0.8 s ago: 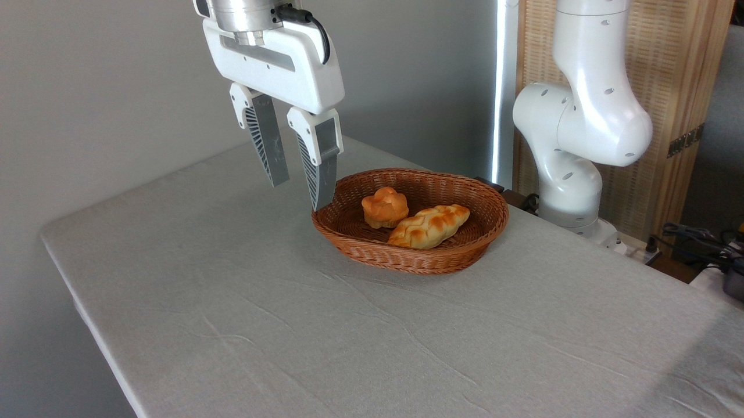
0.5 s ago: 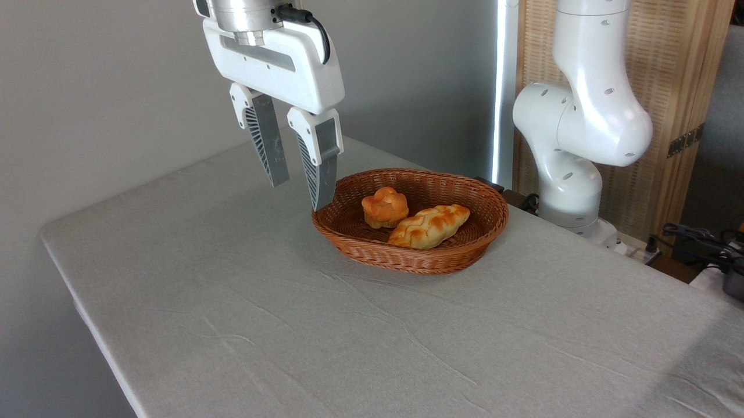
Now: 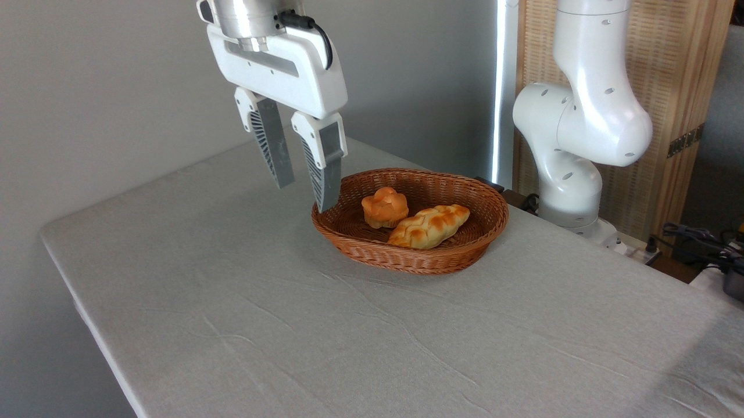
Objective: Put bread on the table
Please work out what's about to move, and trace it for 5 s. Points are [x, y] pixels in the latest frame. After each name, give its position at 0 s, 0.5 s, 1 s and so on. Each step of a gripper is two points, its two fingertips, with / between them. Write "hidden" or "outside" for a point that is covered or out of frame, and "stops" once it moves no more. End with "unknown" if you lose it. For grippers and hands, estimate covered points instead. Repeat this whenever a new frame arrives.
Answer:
long braided bread: [428, 228] [428, 228] [428, 228] [428, 228] [431, 226] [431, 226] [402, 205] [359, 214] [318, 295] [301, 338] [300, 347]
robot gripper: [286, 186]/[328, 209] [357, 182]/[392, 204] [401, 201]/[428, 223] [413, 214]/[441, 238] [421, 221]/[451, 245] [423, 223]/[447, 243] [394, 197]/[414, 215] [354, 205]/[369, 225] [317, 286]/[327, 309] [296, 299]/[313, 322] [284, 255]/[314, 277]

